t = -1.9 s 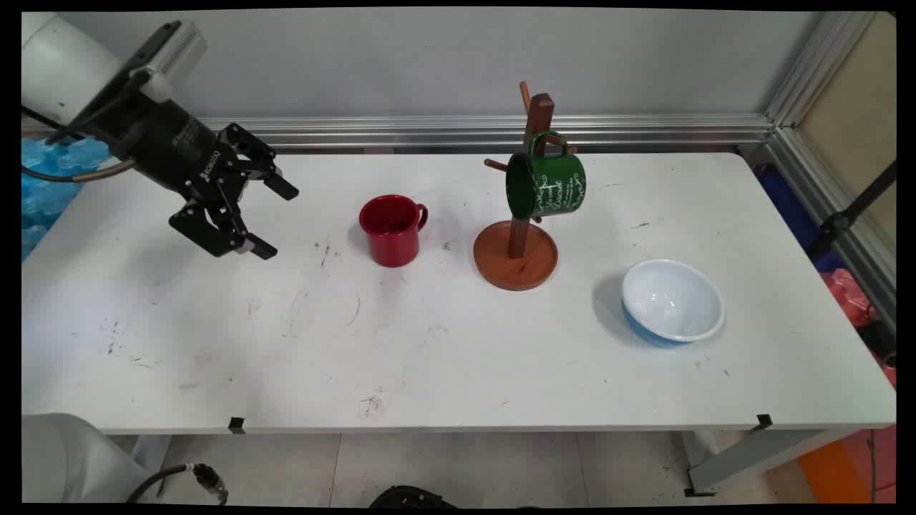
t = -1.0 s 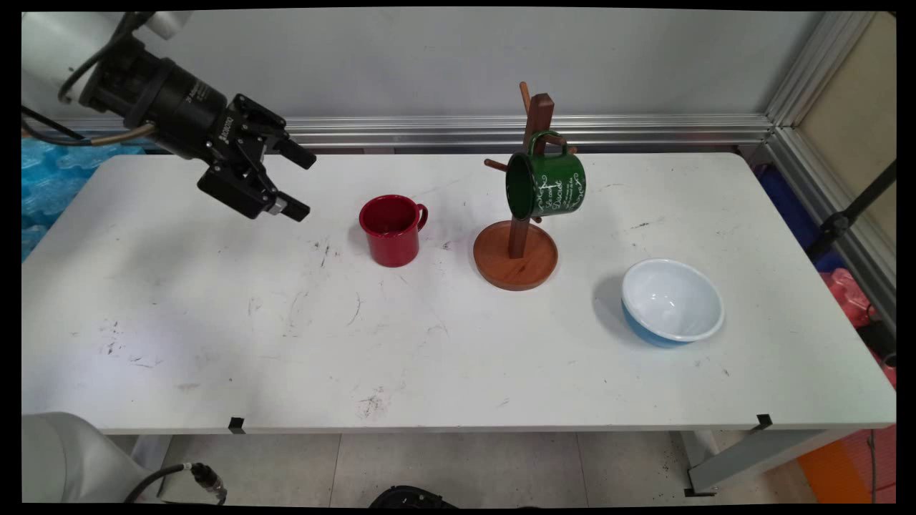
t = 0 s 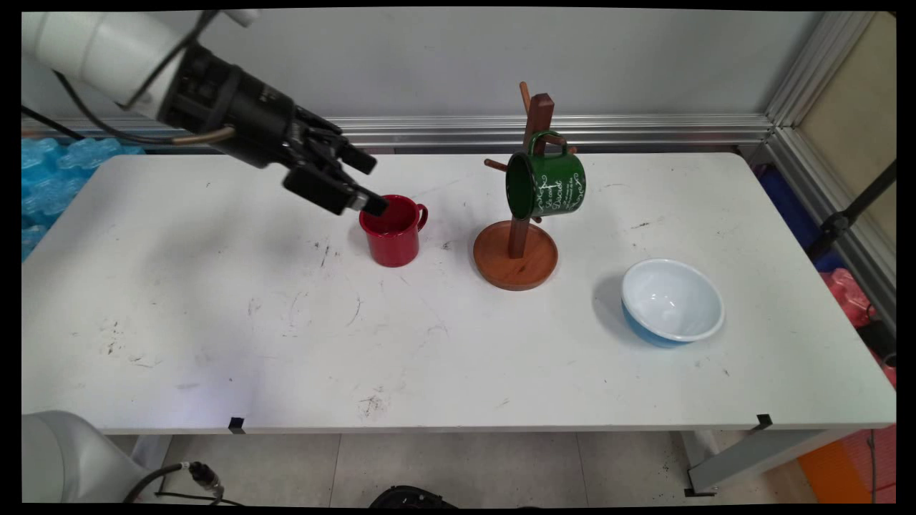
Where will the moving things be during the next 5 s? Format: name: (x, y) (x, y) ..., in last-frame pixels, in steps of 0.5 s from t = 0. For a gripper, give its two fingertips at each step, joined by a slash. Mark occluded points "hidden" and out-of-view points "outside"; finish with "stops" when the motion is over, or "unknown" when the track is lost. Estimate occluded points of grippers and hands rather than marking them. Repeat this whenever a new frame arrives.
robot gripper: (384, 209)/(372, 167) (445, 215)/(423, 176) (502, 225)/(473, 188) (532, 227)/(502, 189) (563, 229)/(530, 191) (587, 228)/(553, 192) (583, 219)/(565, 198) (580, 215)/(564, 198) (581, 208)/(566, 192) stops

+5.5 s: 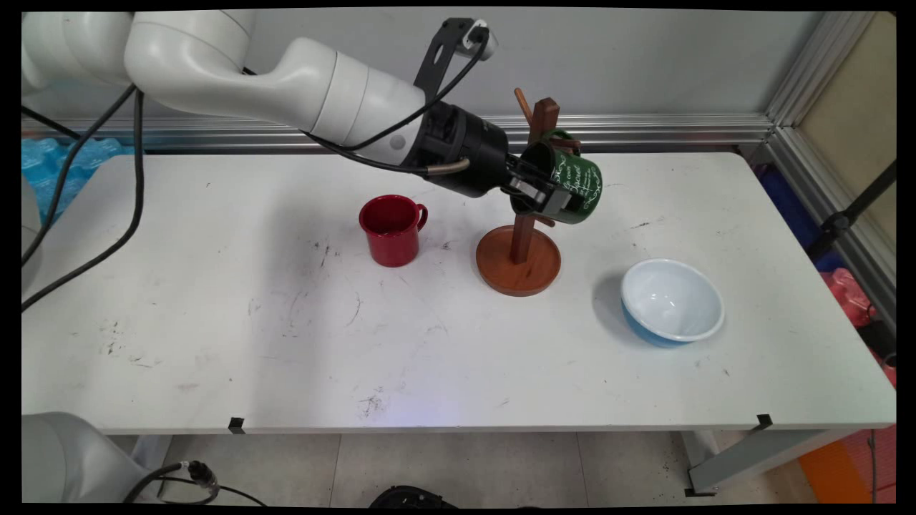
green patterned mug: (563, 180) (571, 187) (582, 193) (589, 197) (575, 209) (559, 221) (525, 227) (488, 233) (450, 238) (423, 249) (397, 261)
robot gripper: (582, 205)/(571, 192) (592, 213)/(580, 200) (604, 220)/(593, 207) (611, 224)/(599, 211) (595, 238)/(584, 224) (577, 252)/(567, 238) (539, 259)/(531, 244) (496, 264)/(491, 249) (452, 270)/(451, 254) (419, 281)/(420, 265) (387, 292)/(391, 278)

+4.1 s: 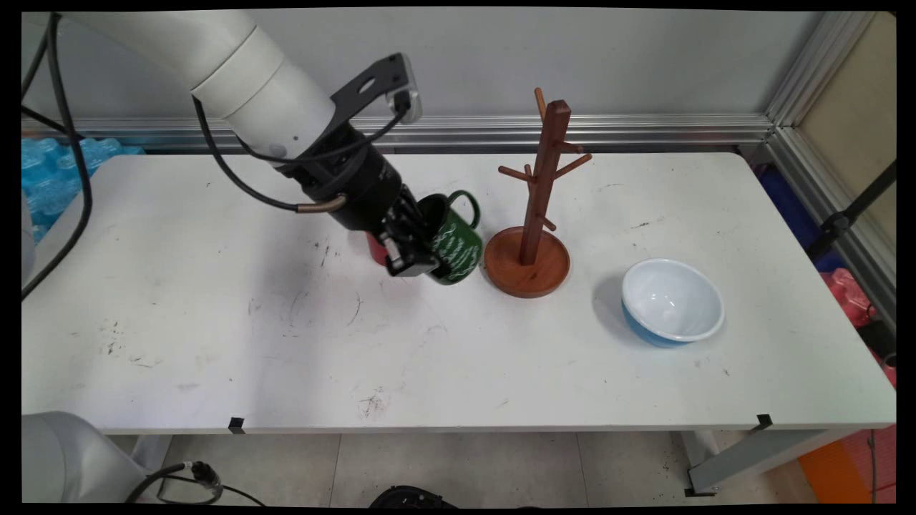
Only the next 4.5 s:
green patterned mug: (445, 239) (420, 251) (394, 262) (371, 274) (359, 285) (349, 297) (346, 308) (349, 314) (354, 316) (359, 319)
robot gripper: (447, 270)/(445, 255) (415, 282)/(416, 267) (383, 294)/(387, 279) (355, 305)/(361, 291) (344, 316)/(350, 302) (333, 328)/(339, 314) (326, 339)/(334, 325) (326, 344)/(335, 330) (332, 346)/(339, 332) (338, 347)/(345, 333)

